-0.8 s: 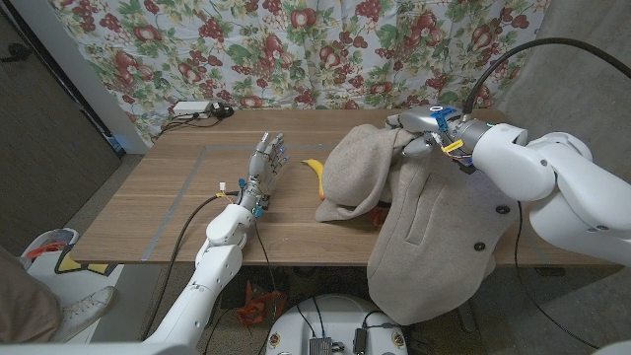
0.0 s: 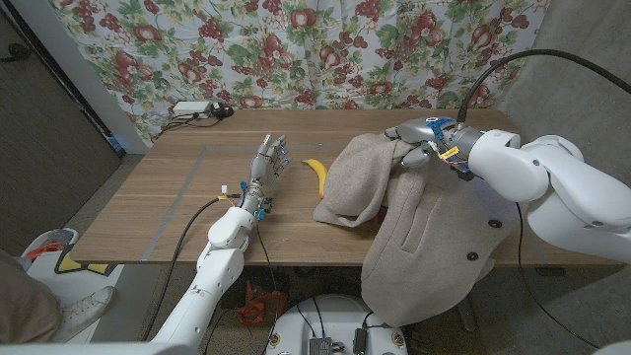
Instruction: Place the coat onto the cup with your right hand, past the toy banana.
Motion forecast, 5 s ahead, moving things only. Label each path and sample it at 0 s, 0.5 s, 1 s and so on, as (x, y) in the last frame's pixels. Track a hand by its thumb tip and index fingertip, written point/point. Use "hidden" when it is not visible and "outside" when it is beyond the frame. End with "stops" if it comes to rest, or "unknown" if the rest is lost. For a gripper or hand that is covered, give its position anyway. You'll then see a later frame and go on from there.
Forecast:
beige wool coat: (421, 219) (417, 220) (414, 220) (411, 220) stops
right robot hand: (400, 165)/(386, 137) (400, 170)/(384, 142) (395, 175)/(380, 148) (391, 178)/(377, 152) (389, 181)/(377, 155) (389, 183)/(376, 156) (388, 183)/(375, 158) (387, 183)/(376, 156) (382, 181)/(375, 153) (377, 178)/(375, 150) (376, 173)/(375, 146)

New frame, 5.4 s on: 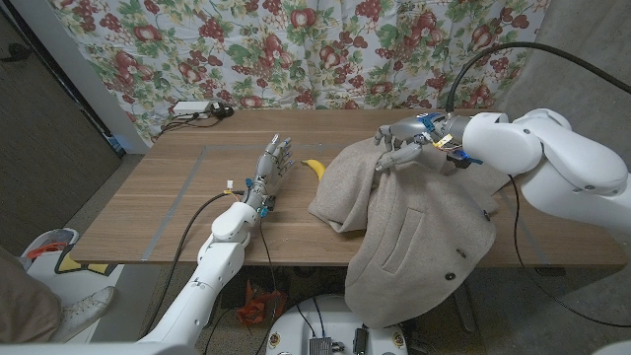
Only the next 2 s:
right robot hand: (376, 169)/(376, 143) (372, 161)/(378, 135) (368, 147)/(378, 124) (366, 133)/(379, 114) (371, 120)/(385, 108)

